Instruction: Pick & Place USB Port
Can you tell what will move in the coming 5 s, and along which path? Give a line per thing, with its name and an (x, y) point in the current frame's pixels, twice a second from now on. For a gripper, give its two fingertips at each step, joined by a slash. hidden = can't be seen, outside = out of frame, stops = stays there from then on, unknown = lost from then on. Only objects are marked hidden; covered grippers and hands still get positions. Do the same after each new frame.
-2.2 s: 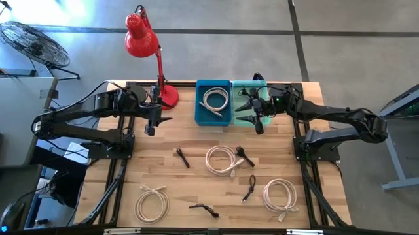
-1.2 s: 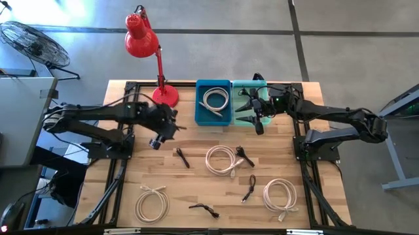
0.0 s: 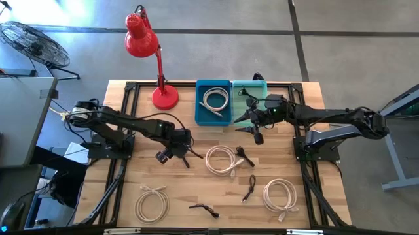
black USB cable: (183, 157) (183, 157) (183, 157) (183, 157) hidden hidden hidden hidden (191, 130) (199, 130) (205, 132)
robot's left gripper: (183, 149)/(177, 155) (184, 149)/(179, 155) (183, 152)/(177, 157) (183, 150)/(178, 156) (182, 151)/(180, 152) (182, 149)/(180, 151) (186, 136)/(185, 138) (187, 132)/(185, 133) (183, 123)/(182, 125) (194, 123)/(194, 125) (206, 128)/(205, 130)
robot's right gripper: (235, 130)/(234, 123) (235, 131)/(234, 124) (235, 131)/(234, 124) (236, 132)/(235, 125) (236, 132)/(235, 125) (236, 132)/(235, 125) (236, 132)/(235, 126) (236, 129)/(235, 123) (236, 129)/(235, 122) (233, 135)/(231, 128) (233, 144)/(231, 137)

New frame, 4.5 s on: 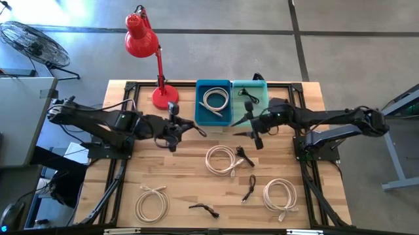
black USB cable: (199, 130) (205, 132) (211, 135) (217, 137) (223, 139) (229, 142) (231, 142) (231, 141) (232, 131) (242, 102) (245, 95)
robot's left gripper: (194, 123)/(194, 125) (206, 128)/(205, 130) (215, 134)/(215, 136) (223, 137)/(222, 139) (231, 139)/(230, 141) (233, 138)/(232, 140) (235, 136)/(234, 138) (235, 136)/(234, 138) (237, 122)/(235, 131) (232, 119)/(230, 127) (228, 119)/(226, 127)
robot's right gripper: (233, 135)/(231, 128) (233, 144)/(231, 137) (233, 145)/(231, 137) (233, 144)/(231, 137) (233, 145)/(231, 138) (233, 146)/(231, 138) (231, 146)/(229, 139) (229, 140)/(229, 139) (228, 133)/(228, 131) (243, 102)/(244, 101) (250, 96)/(250, 95)

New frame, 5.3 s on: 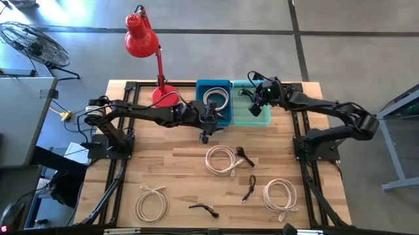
coiled white cable: (151, 205) (151, 205) (151, 205) (151, 205) (151, 205) (151, 205) (151, 205) (151, 203) (157, 190) (179, 154) (199, 141)
robot's left gripper: (226, 120)/(224, 128) (221, 119)/(219, 127) (207, 122)/(204, 130) (184, 149)/(179, 155) (169, 174)/(165, 182) (156, 188)/(156, 196) (151, 190)/(149, 198) (150, 186)/(150, 189) (158, 169)/(158, 171) (178, 134)/(178, 137) (204, 126)/(204, 129)
robot's right gripper: (252, 96)/(252, 96) (246, 100)/(250, 95) (239, 105)/(241, 98) (242, 129)/(239, 120) (240, 137)/(238, 128) (242, 143)/(238, 134) (244, 151)/(240, 141) (244, 150)/(240, 141) (244, 150)/(240, 141) (242, 148)/(238, 138) (239, 151)/(234, 141)

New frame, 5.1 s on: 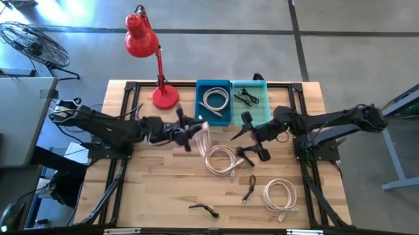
coiled white cable: (203, 139) (215, 129) (216, 130) (217, 128) (218, 125) (223, 121) (228, 116) (226, 122) (221, 127) (219, 125) (217, 123)
robot's left gripper: (207, 122)/(207, 124) (217, 112)/(218, 114) (219, 113)/(219, 116) (219, 114)/(220, 117) (218, 109)/(219, 119) (216, 105)/(217, 115) (216, 105)/(217, 114) (219, 113)/(220, 123) (219, 111)/(220, 121) (226, 116)/(226, 119) (223, 107)/(223, 109)
robot's right gripper: (236, 151)/(231, 141) (226, 148)/(222, 138) (220, 146)/(217, 136) (218, 142)/(218, 142) (219, 137)/(219, 137) (230, 129)/(230, 129) (230, 131)/(230, 131) (230, 139)/(230, 138) (225, 144)/(225, 144) (225, 145)/(225, 144) (231, 128)/(233, 122)

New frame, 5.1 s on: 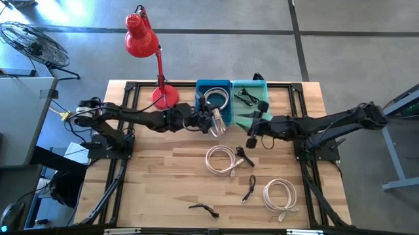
coiled white cable: (217, 122) (212, 105) stops
black USB cable: (244, 155) (244, 155) (244, 155) (244, 155) (244, 155) (244, 155) (244, 155) (244, 155) (245, 151) (247, 137) (248, 101)
robot's left gripper: (220, 105)/(220, 106) (215, 90)/(214, 92) (214, 89)/(214, 90) (213, 92)/(213, 94) (213, 89)/(212, 95) (203, 87)/(201, 94) (188, 125)/(183, 133) (182, 135)/(177, 143) (179, 135)/(174, 143) (165, 134)/(161, 142) (166, 133)/(162, 141)
robot's right gripper: (236, 123)/(238, 117) (246, 120)/(248, 114) (248, 122)/(250, 116) (248, 122)/(251, 116) (250, 123)/(253, 117) (253, 143)/(254, 136) (252, 160)/(253, 154) (248, 162)/(250, 156) (250, 155)/(250, 155) (252, 141)/(252, 141) (246, 103)/(247, 102)

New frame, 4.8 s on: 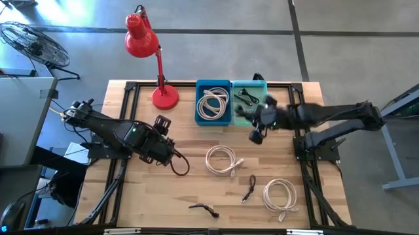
black USB cable: (245, 114) (252, 80) (253, 90) (251, 97) (250, 104) (250, 108) stops
robot's left gripper: (166, 133)/(162, 141) (166, 128)/(164, 137) (167, 121)/(167, 130) (169, 121)/(169, 129) (171, 123)/(171, 132) (182, 133)/(180, 141) (197, 145)/(191, 152) (202, 148)/(195, 152) (207, 155)/(199, 157) (211, 162)/(203, 162) (209, 159)/(208, 159)
robot's right gripper: (247, 119)/(247, 118) (253, 88)/(254, 88) (253, 97)/(254, 96) (255, 105)/(256, 104) (254, 105)/(256, 102) (246, 99)/(248, 95) (252, 114)/(251, 108) (254, 129)/(252, 122) (255, 136)/(252, 129) (255, 140)/(252, 133) (255, 144)/(252, 137)

